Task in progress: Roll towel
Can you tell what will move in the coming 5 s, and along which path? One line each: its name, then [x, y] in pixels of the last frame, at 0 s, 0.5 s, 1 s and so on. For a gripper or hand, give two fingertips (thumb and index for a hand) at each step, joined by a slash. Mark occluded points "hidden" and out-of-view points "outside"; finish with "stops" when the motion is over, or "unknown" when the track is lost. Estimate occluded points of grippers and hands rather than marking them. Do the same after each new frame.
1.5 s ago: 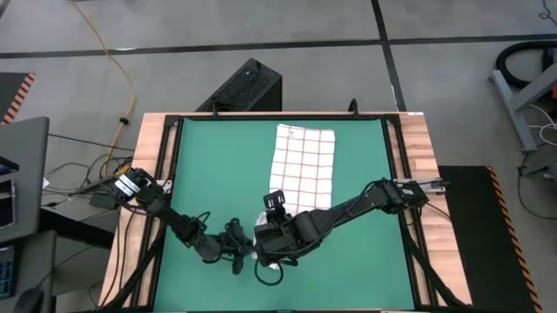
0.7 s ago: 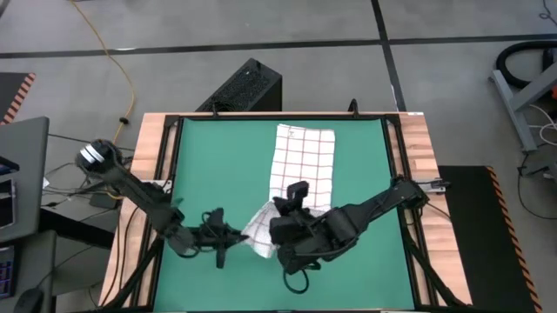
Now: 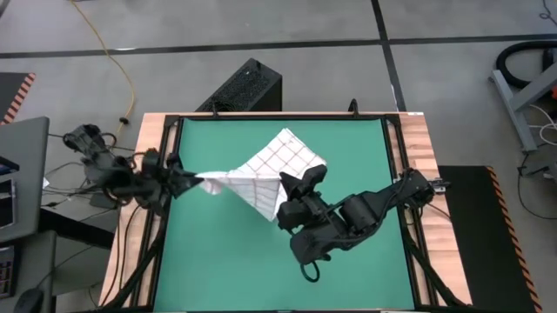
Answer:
white checkered towel: [272, 172] [268, 153] [265, 134] [261, 115] [266, 97] [270, 80] [276, 65] [283, 61] [291, 57] [290, 59] [284, 59]
hand on the left: outside outside outside outside outside outside [149, 275]/[122, 293] [152, 266]/[120, 286] [156, 258]/[119, 280] [160, 229]/[127, 246] [157, 207]/[127, 222]
hand on the right: outside outside outside outside outside outside [403, 266]/[428, 278] [410, 263]/[444, 276] [416, 261]/[461, 275] [412, 233]/[455, 242] [413, 204]/[453, 209]
robot's left gripper: [201, 175]/[201, 175] [198, 154]/[198, 154] [214, 137]/[214, 137] [212, 48]/[212, 48] outside [207, 7]/[207, 7] outside outside outside outside outside
robot's right gripper: [283, 175]/[283, 174] [286, 156]/[286, 155] [305, 107]/[305, 106] [309, 48]/[310, 48] outside [303, 14]/[303, 13] outside outside outside outside outside

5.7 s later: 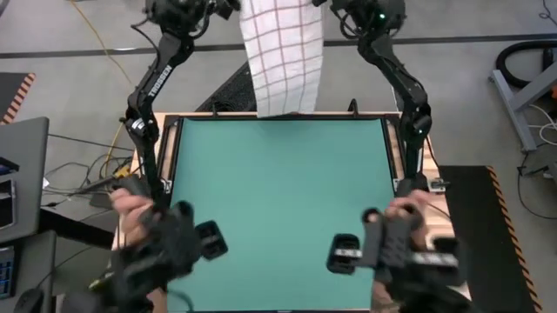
white checkered towel: [283, 50] [291, 49] [280, 42] [273, 65] [269, 93] [277, 123] [274, 148] [273, 170] [274, 184] [273, 192] [273, 194]
hand on the left: [174, 213]/[144, 224] [176, 178]/[150, 184] [188, 180]/[165, 178] [195, 228]/[180, 220] [190, 294]/[178, 285] outside outside outside outside outside outside
hand on the right: [372, 217]/[407, 214] [386, 194]/[416, 189] [386, 192]/[411, 202] [372, 234]/[387, 226] [370, 296]/[390, 296] outside outside outside outside outside outside
robot's left gripper: outside outside outside [244, 24]/[244, 24] [237, 73]/[237, 73] [254, 123]/[254, 123] [251, 179]/[251, 179] [252, 232]/[252, 232] [247, 260]/[247, 260] [245, 275]/[245, 275] [244, 282]/[244, 282]
robot's right gripper: outside outside outside [314, 20]/[314, 20] [303, 76]/[303, 76] [299, 121]/[299, 120] [306, 173]/[306, 173] [313, 221]/[314, 221] [307, 259]/[307, 258] [312, 271]/[312, 271] [307, 284]/[307, 284]

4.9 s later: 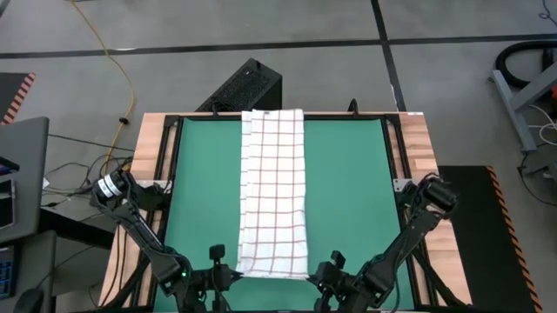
robot's left gripper: [245, 278]/[245, 278] [243, 274]/[243, 274] [245, 255]/[245, 255] [245, 252]/[245, 252] [244, 252]/[244, 252] [243, 250]/[243, 250] [245, 249]/[245, 251] [251, 250]/[251, 252] [251, 249]/[251, 251] [249, 240]/[249, 242] [234, 253]/[234, 253]
robot's right gripper: [307, 281]/[307, 281] [302, 273]/[302, 273] [302, 260]/[302, 260] [304, 252]/[304, 252] [304, 252]/[304, 252] [303, 253]/[304, 251] [297, 254]/[299, 248] [288, 248]/[291, 243] [294, 252]/[296, 247] [298, 256]/[301, 251] [299, 256]/[301, 251]

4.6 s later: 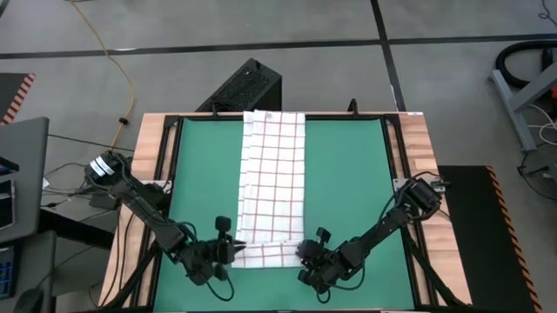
robot's left gripper: [248, 244]/[248, 247] [234, 256]/[234, 256] [242, 256]/[242, 256] [243, 256]/[243, 256] [242, 255]/[242, 255] [242, 255]/[242, 255] [241, 255]/[241, 255] [238, 256]/[238, 256] [238, 255]/[238, 255] [240, 259]/[240, 259] [239, 254]/[239, 254]
robot's right gripper: [298, 256]/[301, 251] [299, 256]/[301, 251] [298, 256]/[300, 252] [292, 268]/[292, 262] [294, 276]/[291, 259] [298, 269]/[296, 253] [299, 264]/[298, 249] [304, 263]/[298, 251] [301, 260]/[297, 250] [297, 260]/[297, 259] [300, 266]/[300, 266]

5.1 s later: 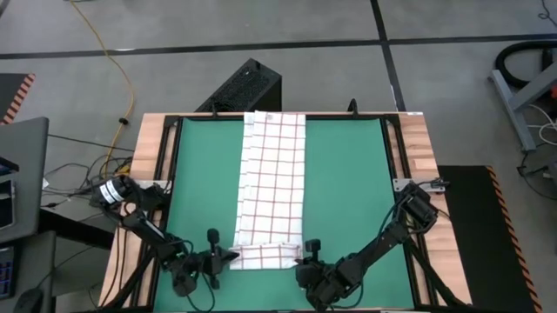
robot's left gripper: [241, 256]/[241, 256] [252, 252]/[252, 252] [251, 265]/[251, 265] [256, 260]/[256, 260] [254, 261]/[254, 261] [249, 264]/[249, 264] [241, 275]/[241, 275] [253, 266]/[253, 266] [252, 250]/[252, 250] stops
robot's right gripper: [300, 267]/[300, 267] [299, 274]/[299, 273] [301, 271]/[301, 270] [300, 273]/[300, 273] [303, 253]/[303, 252] [308, 251]/[308, 250] [308, 251]/[308, 250] [306, 251]/[307, 251] [306, 251]/[307, 251] [305, 252]/[307, 247] [301, 266]/[301, 251]

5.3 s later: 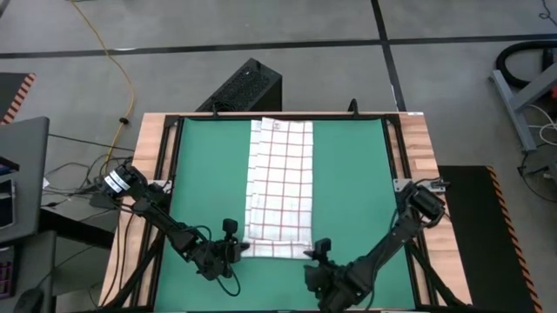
white checkered towel: [279, 190] [279, 189] [279, 189] [280, 191] [281, 197] [281, 199] [285, 204] [284, 207] [284, 205] stops
robot's left gripper: [251, 247]/[251, 247] [251, 246]/[251, 246] [251, 245]/[251, 245] [254, 253]/[254, 253] [257, 249]/[257, 249] [256, 254]/[256, 254] [257, 256]/[257, 256] [251, 271]/[251, 271] [250, 275]/[250, 275] [247, 274]/[247, 274] [244, 295]/[244, 295]
robot's right gripper: [304, 266]/[304, 252] [307, 255]/[307, 242] [310, 249]/[310, 243] [309, 255]/[309, 254] [308, 269]/[308, 268] [308, 269]/[308, 268] [309, 277]/[309, 276] [306, 272]/[306, 271] [309, 261]/[309, 260] [309, 255]/[309, 254] [305, 253]/[306, 252]

